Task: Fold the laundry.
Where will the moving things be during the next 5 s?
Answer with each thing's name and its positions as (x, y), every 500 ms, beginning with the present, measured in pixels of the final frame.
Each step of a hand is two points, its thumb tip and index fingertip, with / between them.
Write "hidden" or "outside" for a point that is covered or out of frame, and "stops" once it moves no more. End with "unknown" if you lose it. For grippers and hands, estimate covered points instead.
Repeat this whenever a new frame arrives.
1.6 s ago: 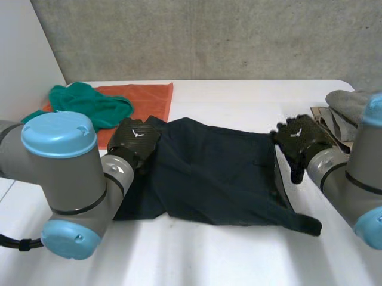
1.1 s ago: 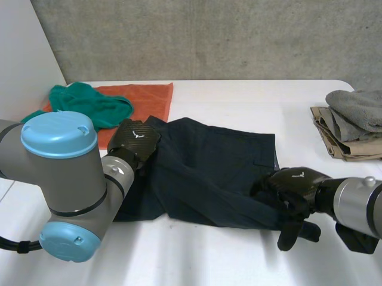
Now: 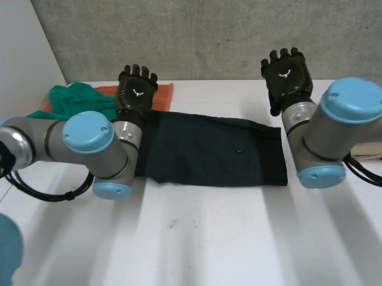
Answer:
dark navy shorts: (207, 150) (227, 152) (247, 154) (231, 158) (223, 158) (222, 161) (221, 166) (221, 167) (220, 166) (218, 165) (217, 159)
left robot hand: (149, 109)/(154, 75) (148, 127)/(153, 82) (147, 146)/(152, 89) (154, 128)/(158, 66) (179, 135)/(189, 91) (196, 157)/(211, 119) (201, 168)/(217, 120) (192, 163)/(203, 138) (185, 170)/(198, 126) (192, 160)/(223, 103) (192, 157)/(228, 101)
right robot hand: (275, 114)/(264, 61) (300, 122)/(291, 85) (326, 131)/(317, 108) (258, 123)/(241, 88) (251, 140)/(236, 94) (254, 156)/(244, 116) (244, 167)/(232, 135) (248, 170)/(236, 140) (248, 168)/(238, 123) (238, 200)/(226, 147) (232, 186)/(221, 148)

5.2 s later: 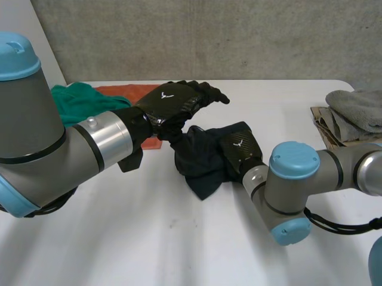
dark navy shorts: (216, 156) (272, 41) (360, 82) (362, 105) (362, 105) (362, 105) (362, 105) (362, 105) (362, 105) (362, 105) (362, 101)
green towel: (75, 117) (75, 117) (75, 117) (75, 117) (75, 117) (75, 117) (93, 112) (156, 156) (173, 168) (183, 156) (245, 149)
left robot hand: (191, 156)/(228, 102) (187, 155)/(221, 94) (188, 159)/(223, 98) (189, 159)/(223, 97) (162, 111)/(187, 43) (66, 133)/(76, 93) (115, 117)/(124, 98) (125, 130)/(139, 87) (98, 157)/(117, 116) (102, 148)/(118, 102) (111, 155)/(128, 112)
right robot hand: (230, 176)/(220, 146) (292, 57)/(279, 27) outside outside outside (261, 186)/(245, 131) (286, 182)/(277, 127) (265, 192)/(249, 138) (213, 223)/(183, 177) (263, 161)/(251, 134) (334, 138)/(327, 107)

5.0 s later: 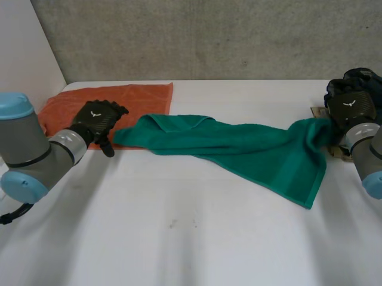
green towel: (245, 149) (245, 149) (247, 149) (219, 141) (180, 156) (173, 114) (174, 57) (187, 155) (189, 154) (190, 157) (196, 178)
left robot hand: (111, 155)/(128, 112) (127, 142)/(140, 112) (129, 135)/(139, 117) (120, 110)/(128, 95) (87, 118)/(96, 105) (71, 98)/(79, 85) (61, 67)/(66, 56) (95, 175)/(100, 142) (81, 196)/(94, 167) (83, 201)/(99, 170) (79, 232)/(99, 199)
right robot hand: (334, 138)/(327, 107) (301, 198)/(289, 144) (292, 199)/(285, 165) (298, 189)/(292, 169) (322, 143)/(311, 127) (322, 98)/(313, 81) (316, 56)/(309, 37) (297, 180)/(283, 149) (303, 181)/(292, 153) (307, 188)/(293, 160) (329, 213)/(304, 182)

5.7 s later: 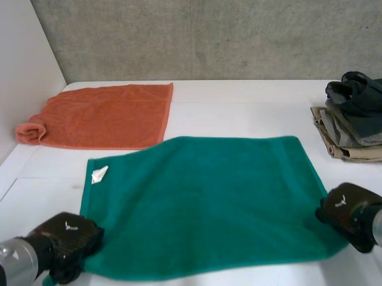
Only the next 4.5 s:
green towel: (203, 207) (203, 196) (202, 185) (202, 174) (202, 172) (202, 170) (204, 171) (218, 172) (216, 176) (186, 177)
left robot hand: (73, 276)/(100, 241) (72, 256)/(95, 220) (70, 236)/(91, 200) (69, 216)/(87, 180) (89, 185)/(103, 147) (106, 162)/(116, 118) (110, 166)/(118, 113) (108, 165)/(116, 112) (96, 154)/(101, 97) (85, 147)/(87, 88)
right robot hand: (358, 248)/(319, 214) (353, 233)/(318, 200) (348, 218)/(317, 185) (343, 203)/(316, 171) (319, 166)/(302, 137) (303, 145)/(293, 114) (321, 177)/(309, 137) (346, 171)/(335, 151) (274, 173)/(256, 156) (140, 206)/(113, 186)

